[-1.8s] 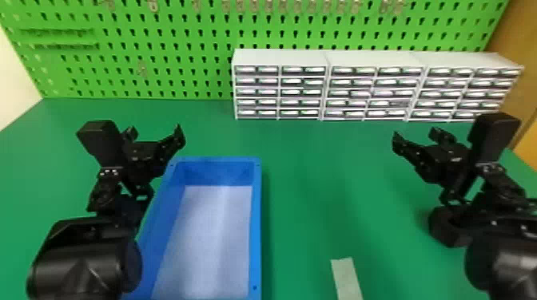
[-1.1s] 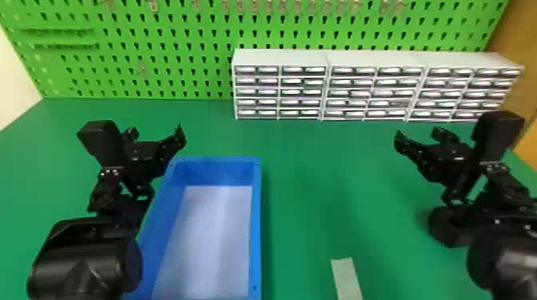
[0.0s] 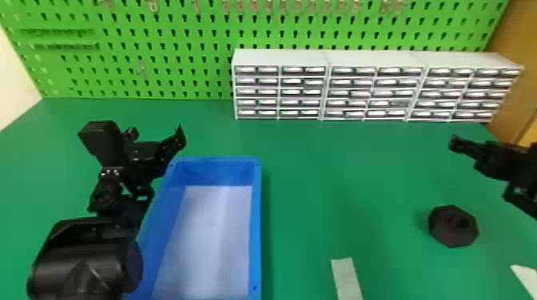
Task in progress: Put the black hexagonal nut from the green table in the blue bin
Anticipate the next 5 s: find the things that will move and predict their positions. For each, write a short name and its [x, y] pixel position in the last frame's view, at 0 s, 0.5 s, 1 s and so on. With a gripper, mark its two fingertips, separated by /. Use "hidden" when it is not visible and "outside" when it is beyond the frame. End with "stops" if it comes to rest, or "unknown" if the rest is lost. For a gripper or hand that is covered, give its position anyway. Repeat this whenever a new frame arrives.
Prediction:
robot's right gripper: [454, 138]/[491, 145] [485, 157]/[527, 168] [509, 177]/outside [513, 192]/outside [501, 210]/outside [494, 214]/[535, 229] [474, 209]/[511, 222] [463, 212]/[498, 224] [458, 215]/[492, 228] [457, 221]/[491, 234] [454, 224]/[488, 237]

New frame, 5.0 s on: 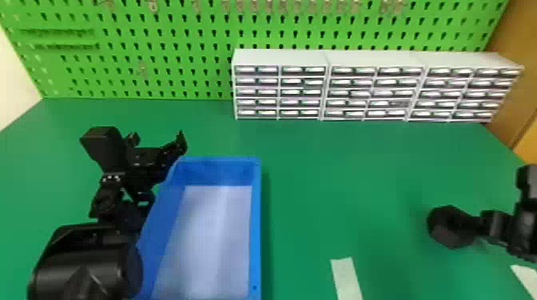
black hexagonal nut: [451, 227] [451, 228] [450, 224] [450, 221] [449, 215] [446, 198] [441, 171] [436, 141] [431, 111] [408, 107] [384, 103]
robot's right gripper: [454, 224]/[488, 237] [455, 227]/[477, 235] [460, 228]/[471, 233] [459, 227]/[469, 231] [457, 217]/[467, 220] [453, 202]/[463, 204] [448, 168]/[458, 171] [448, 139]/[458, 140] [437, 110]/[447, 110] [418, 100]/[428, 100] [391, 96]/[401, 96]

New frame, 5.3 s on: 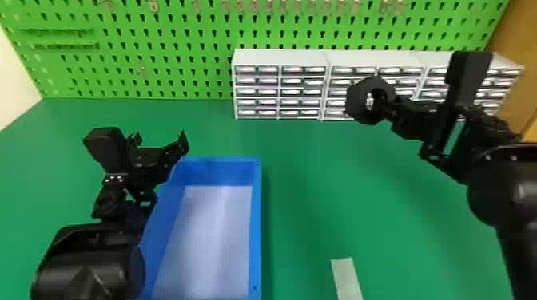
black hexagonal nut: [370, 101] [347, 103] [320, 108] [299, 120] [278, 133] [258, 145] [244, 158] [232, 174] [225, 183] [225, 183] [221, 183]
robot's right gripper: [375, 97]/[385, 96] [350, 99]/[359, 98] [324, 103]/[333, 101] [305, 107]/[314, 104] [280, 124]/[288, 121] [262, 139]/[270, 135] [248, 153]/[256, 149] [235, 169]/[242, 164] [228, 177]/[235, 172] [228, 178]/[239, 170] [229, 178]/[251, 162]

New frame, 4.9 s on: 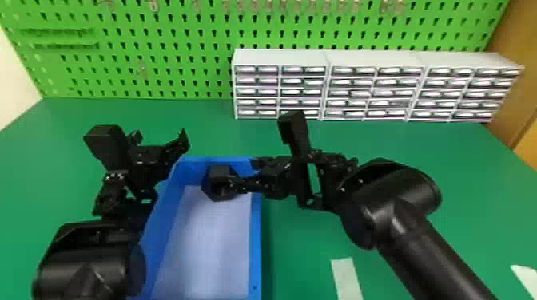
robot's right gripper: [228, 179]/[249, 164] [238, 167]/[262, 152] [261, 143]/[285, 131] [292, 122]/[319, 112] [323, 109]/[351, 101] [354, 101]/[383, 95] [392, 98]/[425, 95] [415, 102]/[451, 99] [422, 115]/[459, 112] [417, 130]/[453, 127] [411, 134]/[445, 131]

